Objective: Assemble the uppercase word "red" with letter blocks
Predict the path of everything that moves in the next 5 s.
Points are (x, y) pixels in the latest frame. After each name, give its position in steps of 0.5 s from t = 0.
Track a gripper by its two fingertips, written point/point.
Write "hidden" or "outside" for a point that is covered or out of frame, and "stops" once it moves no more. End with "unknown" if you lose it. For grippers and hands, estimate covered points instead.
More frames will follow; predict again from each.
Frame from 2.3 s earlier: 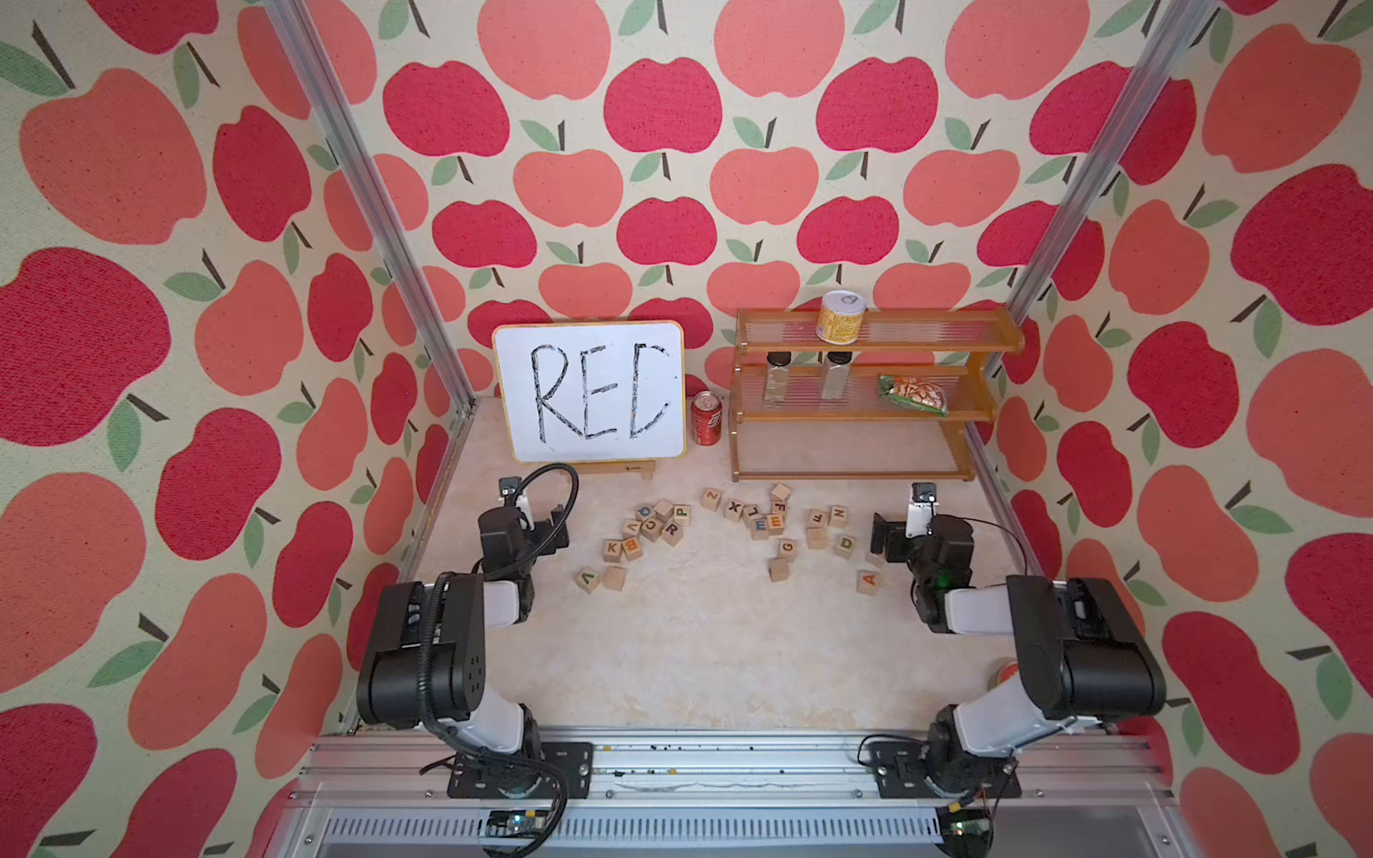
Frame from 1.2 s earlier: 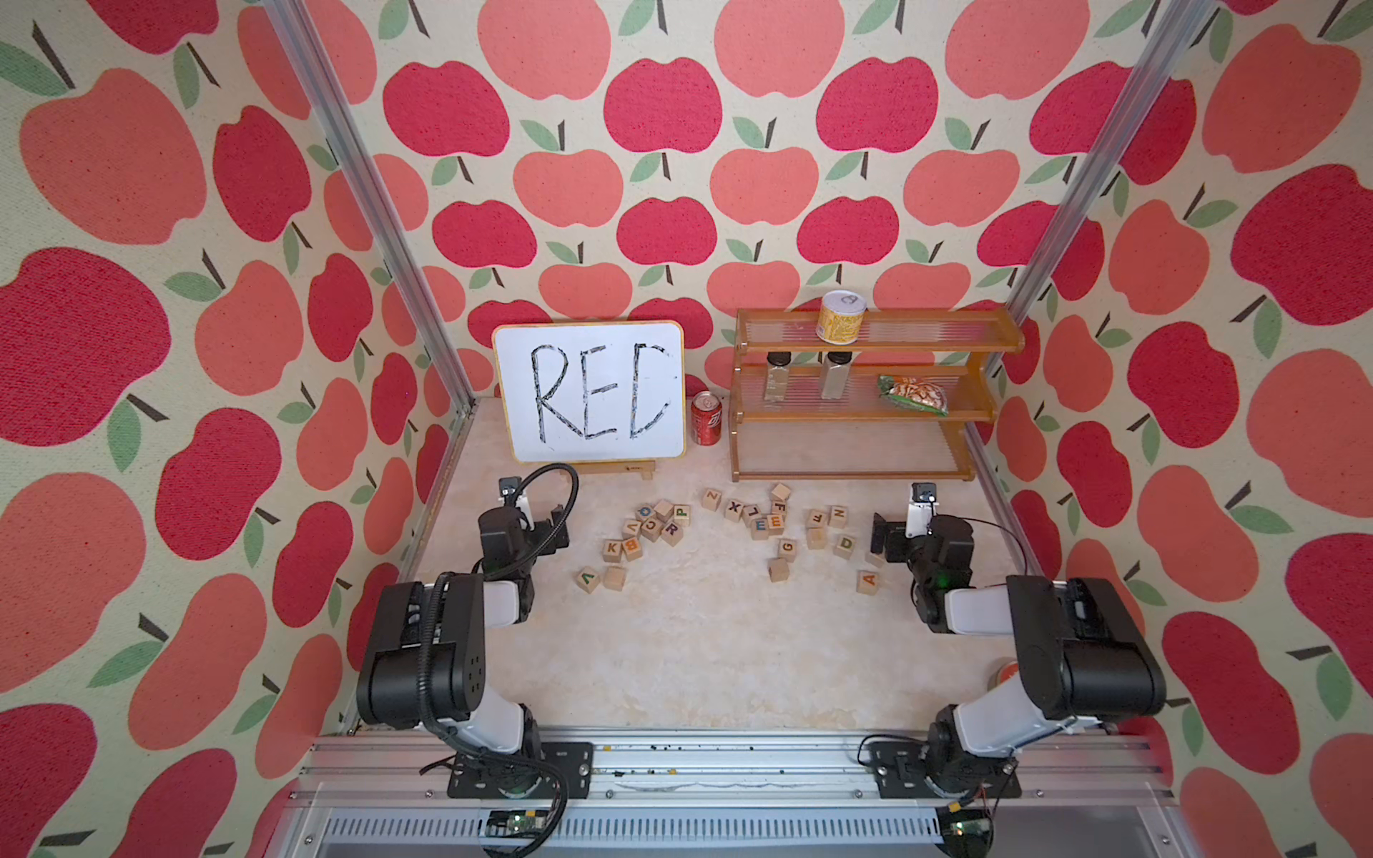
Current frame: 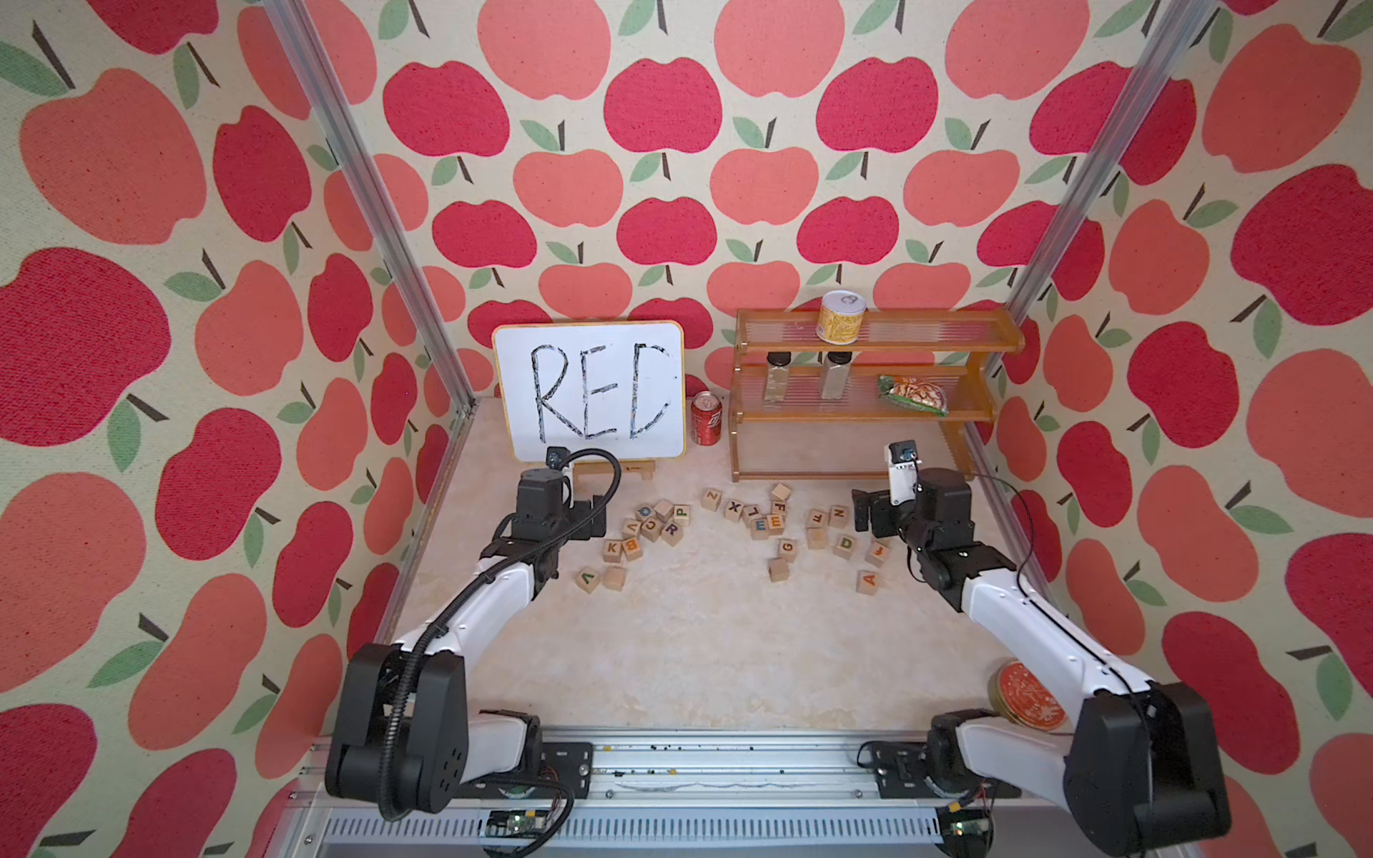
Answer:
robot's left gripper: (549, 499)/(602, 502) (594, 521)/(648, 529) (621, 541)/(677, 550) (628, 566)/(683, 576) (627, 567)/(679, 573) (654, 541)/(685, 545) (657, 543)/(687, 547) (653, 535)/(683, 538) (668, 519)/(696, 524) (666, 524)/(696, 533) (667, 527)/(684, 533)
robot's right gripper: (853, 492)/(907, 484) (817, 505)/(869, 493) (807, 523)/(860, 516) (810, 556)/(864, 550) (791, 566)/(845, 559) (773, 551)/(827, 544) (769, 544)/(823, 537) (787, 544)/(843, 538) (800, 550)/(855, 542) stops

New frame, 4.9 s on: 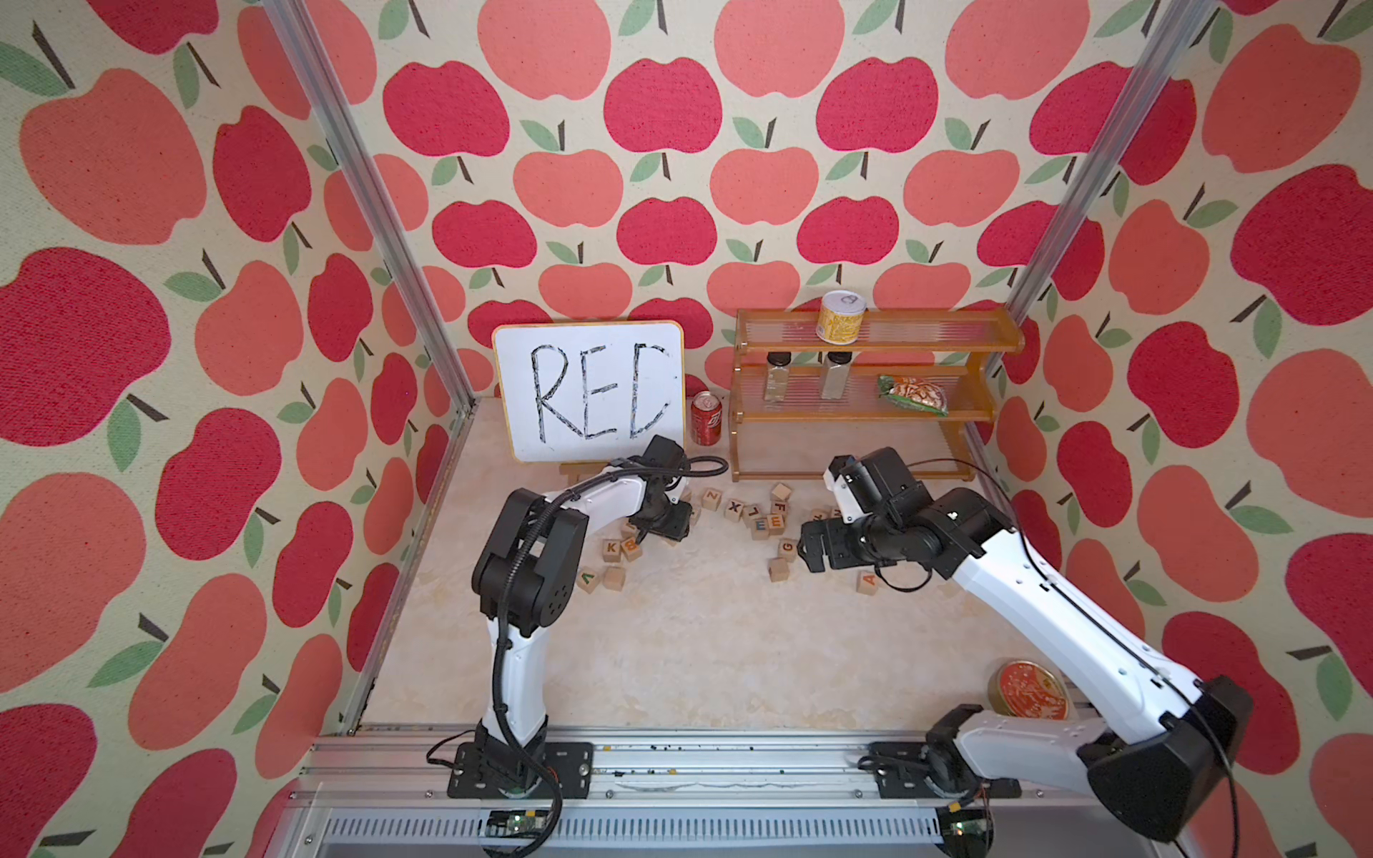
robot's left gripper: (666, 527)/(686, 533) (666, 531)/(679, 535) (667, 544)/(681, 546) (663, 556)/(678, 556) (670, 567)/(685, 567) (679, 590)/(695, 590) (679, 606)/(695, 606) (672, 624)/(688, 624) (677, 629)/(693, 629) stops
robot's right gripper: (799, 549)/(854, 542) (794, 547)/(849, 541) (783, 547)/(835, 542) (766, 561)/(817, 552) (756, 579)/(807, 568) (746, 596)/(796, 583) (739, 616)/(789, 602) (732, 637)/(782, 620) (728, 639)/(778, 623) (732, 642)/(782, 627) (742, 645)/(793, 632)

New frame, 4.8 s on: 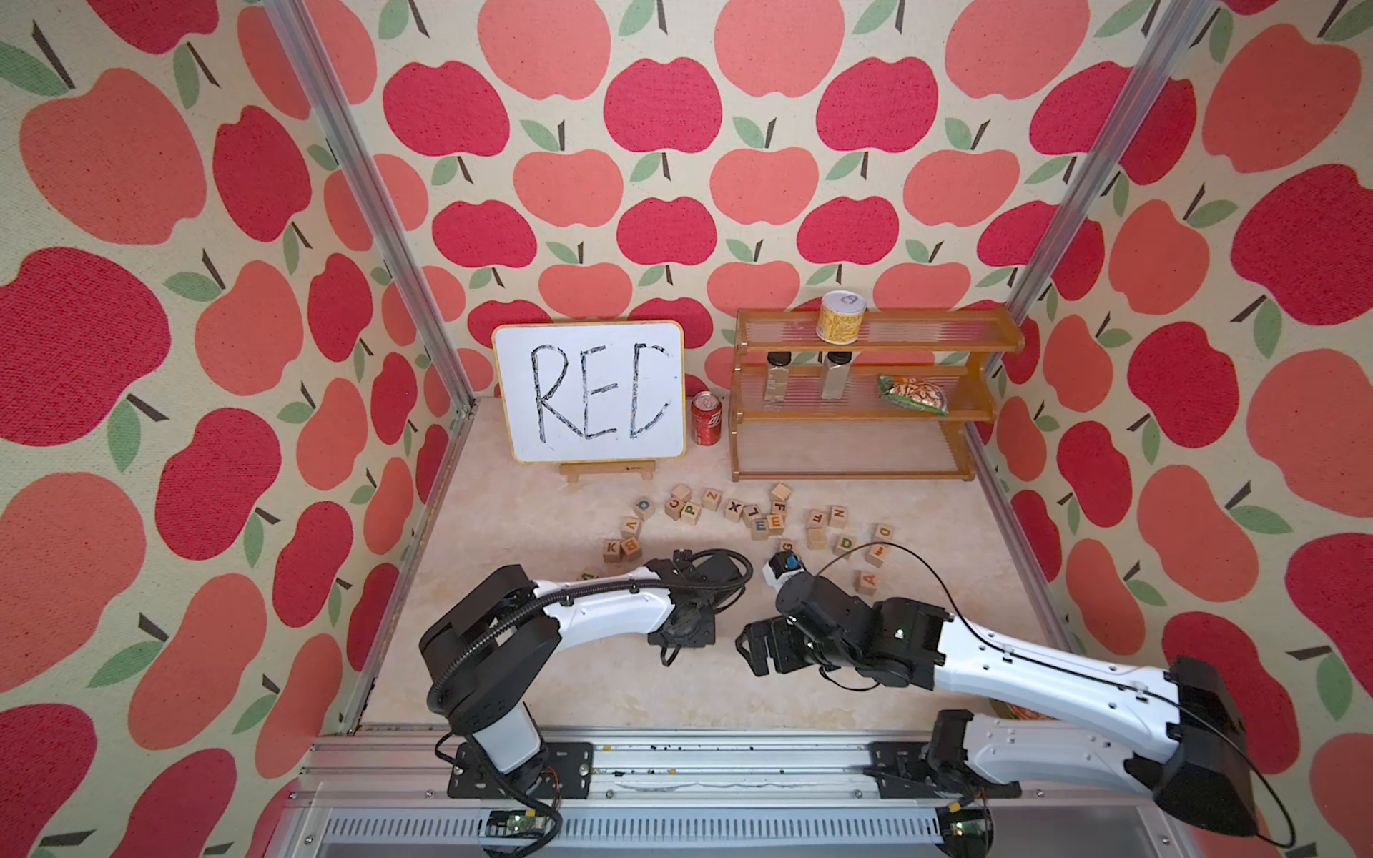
robot's left gripper: (678, 634)/(694, 634) (677, 632)/(703, 632) (658, 628)/(713, 627) (640, 608)/(696, 602) (621, 597)/(679, 588) (615, 604)/(673, 595) (614, 600)/(671, 591) (637, 586)/(691, 582) (656, 580)/(706, 584) (655, 574)/(703, 580) (649, 567)/(697, 571)
robot's right gripper: (737, 644)/(787, 631) (743, 645)/(794, 632) (743, 644)/(794, 632) (734, 633)/(785, 619) (718, 601)/(771, 590) (736, 587)/(794, 585) (780, 549)/(836, 561) (766, 539)/(820, 547) (750, 534)/(800, 538) (751, 536)/(780, 537) (748, 539)/(773, 540)

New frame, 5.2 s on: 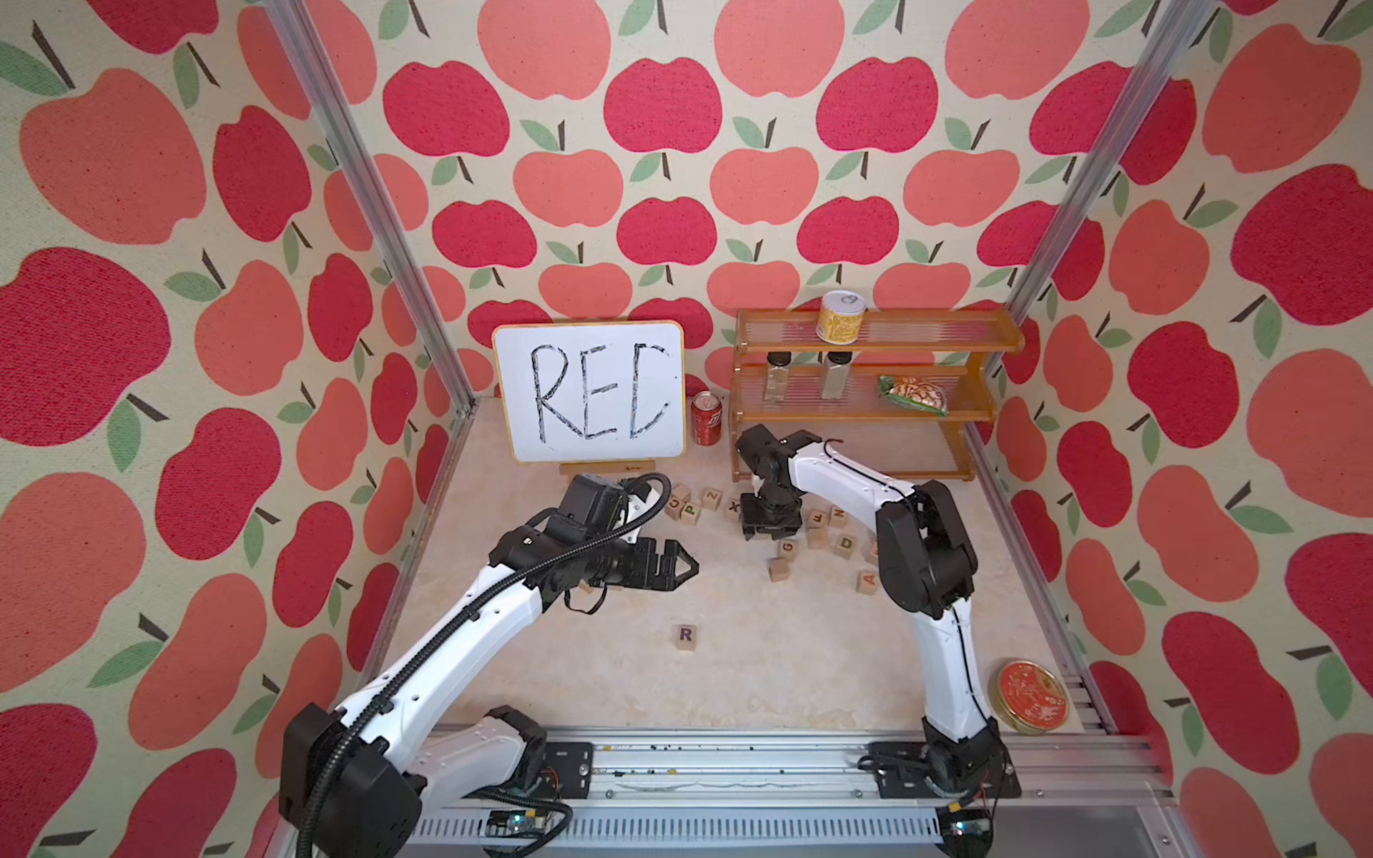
robot's left gripper: (647, 565)/(695, 568) (644, 563)/(691, 565) (641, 562)/(687, 562) (639, 563)/(685, 564) (635, 572)/(680, 575) (627, 587)/(672, 592) (621, 597)/(664, 601) (614, 611)/(656, 614) stops
robot's right gripper: (747, 537)/(772, 537) (748, 531)/(770, 531) (755, 533)/(770, 532) (748, 531)/(764, 530) (742, 550)/(759, 549) (725, 579)/(742, 578) (710, 605)/(727, 604) (707, 624)/(724, 623) (699, 625)/(716, 625) (697, 627)/(715, 627) (706, 635)/(724, 635)

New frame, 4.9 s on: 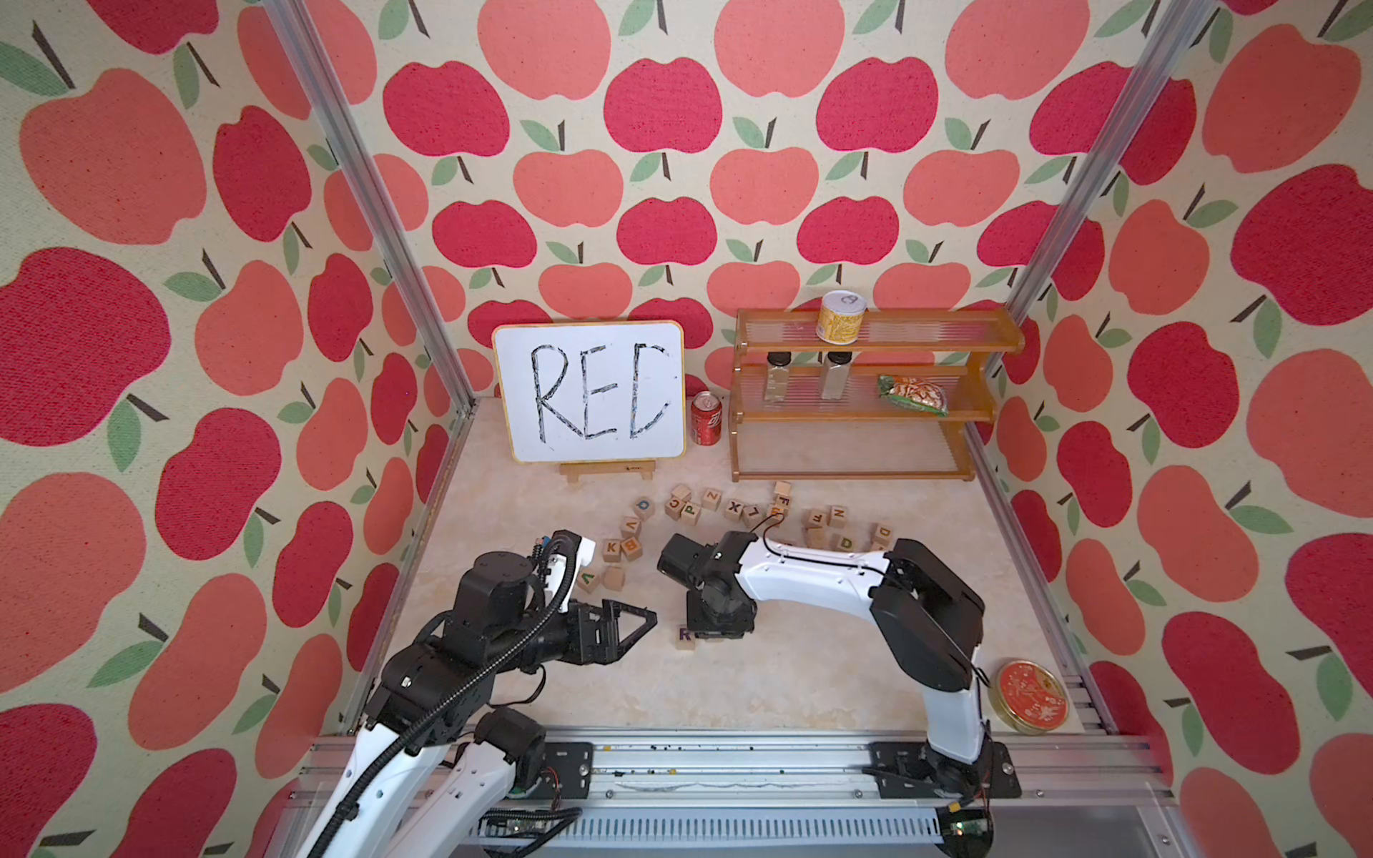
robot's left gripper: (611, 616)/(653, 618) (611, 617)/(653, 619) (611, 617)/(653, 620) (611, 617)/(653, 620) (611, 617)/(653, 620) (613, 616)/(656, 617) (622, 602)/(665, 601) (637, 581)/(680, 578) (658, 557)/(701, 555) (691, 554)/(736, 557) (712, 551)/(757, 556)
robot's right gripper: (705, 633)/(722, 633) (704, 641)/(721, 641) (703, 640)/(722, 641) (703, 640)/(727, 640) (703, 632)/(728, 633) (707, 609)/(746, 612) (718, 584)/(774, 591) (743, 560)/(798, 570) (774, 545)/(829, 559) (804, 542)/(858, 561) (818, 537)/(866, 555)

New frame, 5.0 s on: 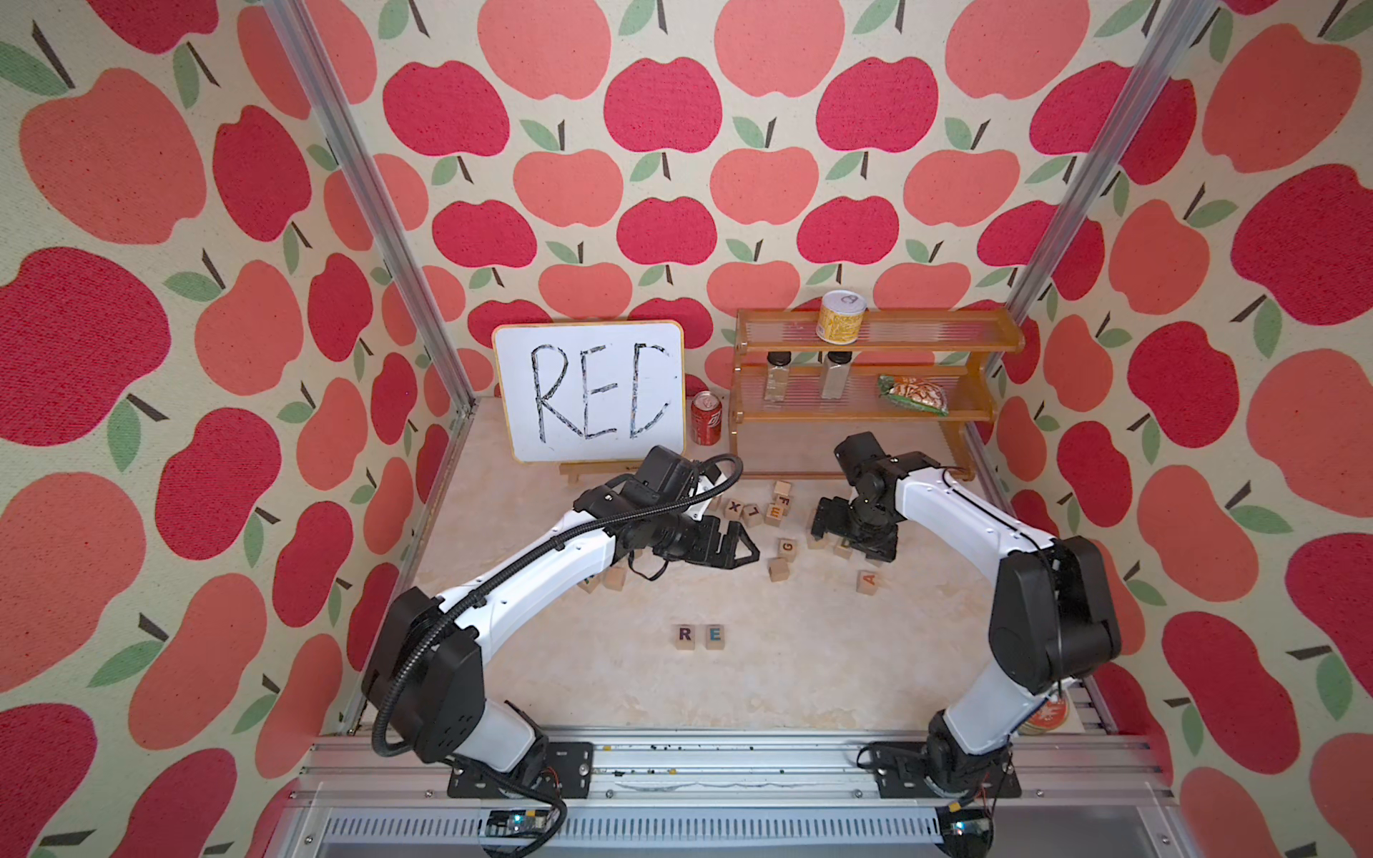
robot's left gripper: (711, 551)/(756, 556) (726, 540)/(771, 546) (730, 535)/(775, 541) (730, 535)/(774, 541) (730, 535)/(774, 540) (722, 541)/(767, 547) (707, 557)/(752, 565) (690, 572)/(736, 580) (675, 581)/(721, 590) (658, 594)/(705, 603) (641, 608)/(689, 613)
robot's right gripper: (817, 537)/(865, 555) (830, 545)/(859, 555) (835, 546)/(858, 554) (838, 544)/(854, 549) (841, 542)/(856, 546) (835, 546)/(851, 550) (826, 557)/(842, 561) (811, 567)/(828, 570) (795, 579)/(813, 582) (781, 590)/(799, 592) (767, 601)/(785, 603)

